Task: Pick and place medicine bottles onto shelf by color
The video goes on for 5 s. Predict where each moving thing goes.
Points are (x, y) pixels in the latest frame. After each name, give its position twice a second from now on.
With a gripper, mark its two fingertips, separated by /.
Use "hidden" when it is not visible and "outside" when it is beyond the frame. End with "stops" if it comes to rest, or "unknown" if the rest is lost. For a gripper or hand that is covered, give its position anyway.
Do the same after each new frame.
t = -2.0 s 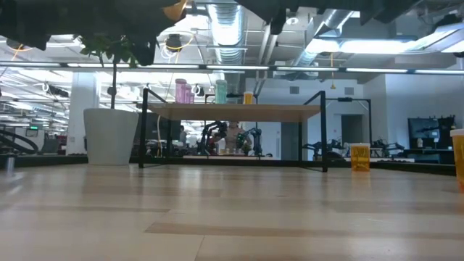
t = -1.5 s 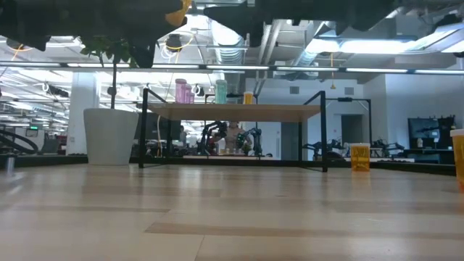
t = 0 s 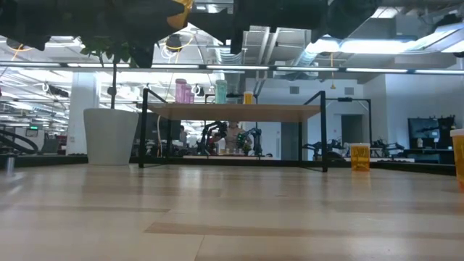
amber medicine bottle: (182, 11) (182, 10) (182, 10) (181, 10) (182, 10) (182, 11) (183, 18) (186, 24) (199, 22) (223, 25) (246, 50)
robot's left gripper: (187, 22)/(185, 11) (187, 22)/(184, 11) (187, 22)/(184, 11) (187, 21)/(184, 10) (187, 21)/(184, 11) (187, 24)/(184, 10) (187, 51)/(183, 28) (185, 65)/(181, 37) (165, 85)/(161, 61) (162, 91)/(160, 69) (165, 87)/(166, 65)
robot's right gripper: outside/(184, 16) outside/(183, 13) outside/(183, 13) outside/(182, 9) outside/(182, 2) outside/(182, 3) outside/(182, 8) (181, 4)/(183, 18) (195, 1)/(197, 14) (216, 6)/(218, 17) (251, 33)/(253, 42)

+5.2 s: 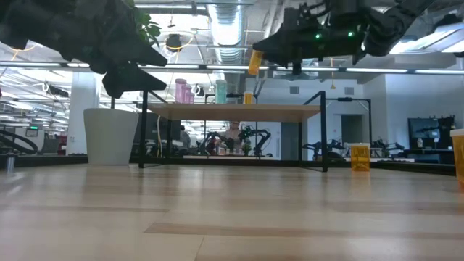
amber medicine bottle: (256, 60) (249, 92) (249, 94) stops
robot's left gripper: (166, 86)/(166, 65) (167, 88)/(168, 67) (168, 89)/(170, 70) (169, 90)/(171, 71) (169, 90)/(171, 71) (169, 90)/(171, 71) (169, 90)/(171, 70) (169, 90)/(171, 71) (169, 90)/(171, 70) (172, 82)/(172, 59) (167, 75)/(164, 46)
robot's right gripper: (251, 48)/(254, 55) (242, 81)/(246, 85) (243, 87)/(247, 91) (243, 89)/(248, 92) (239, 86)/(244, 89) (242, 90)/(247, 93) (241, 89)/(246, 93) (242, 84)/(250, 90) (262, 55)/(267, 65) (339, 36)/(338, 54) (463, 47)/(452, 76)

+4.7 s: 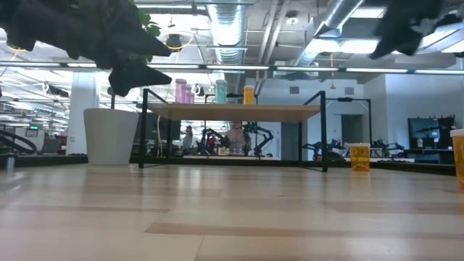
robot's left gripper: (171, 80)/(171, 55) (163, 69)/(159, 38) (151, 49)/(139, 6) (147, 46)/(134, 2) (147, 47)/(134, 3) (146, 51)/(133, 8) (146, 51)/(133, 8) (146, 51)/(134, 8) (146, 51)/(134, 8) (149, 38)/outside (149, 10)/outside
robot's right gripper: (378, 38)/(374, 61) outside outside outside outside outside outside outside outside (454, 122)/(448, 130) (288, 26)/(287, 47)

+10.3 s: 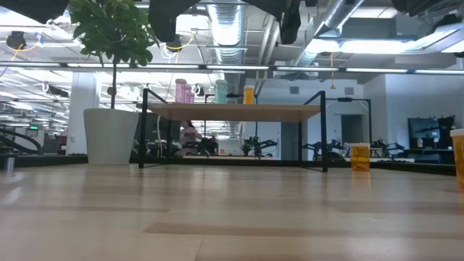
amber medicine bottle: hidden hidden hidden hidden (225, 1) (225, 10) (225, 13) (225, 13) (224, 11) stops
robot's left gripper: outside outside outside outside outside (227, 19)/(228, 6) (227, 19)/(227, 5) (227, 20)/(227, 6) (227, 18)/(227, 4) stops
robot's right gripper: outside outside outside outside outside/(221, 24) (218, 10)/(222, 46) (216, 13)/(221, 48) (218, 11)/(222, 46) outside outside outside

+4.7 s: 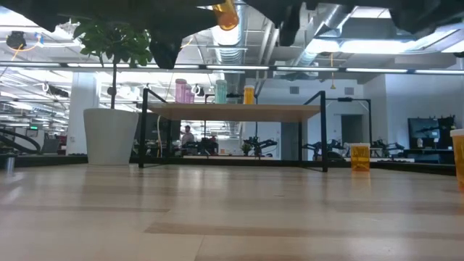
amber medicine bottle: (224, 9) (225, 9) (225, 8) (225, 7) (225, 9) (223, 16) (221, 18) (221, 19) (222, 18) stops
robot's left gripper: (227, 16)/(226, 2) (227, 16)/(227, 1) (227, 14)/outside (227, 14)/outside (226, 16)/(225, 1) (224, 23)/(223, 8) (223, 26)/(221, 11) (222, 26)/(221, 12) (221, 28)/(219, 13) (220, 25)/(218, 9) (222, 34)/outside
robot's right gripper: outside outside/(222, 7) outside/(206, 18) outside/(200, 15) outside/(199, 10) outside/(200, 12) outside/(201, 16) outside/(201, 12) outside/(210, 7) outside/(214, 4) outside/(214, 5)

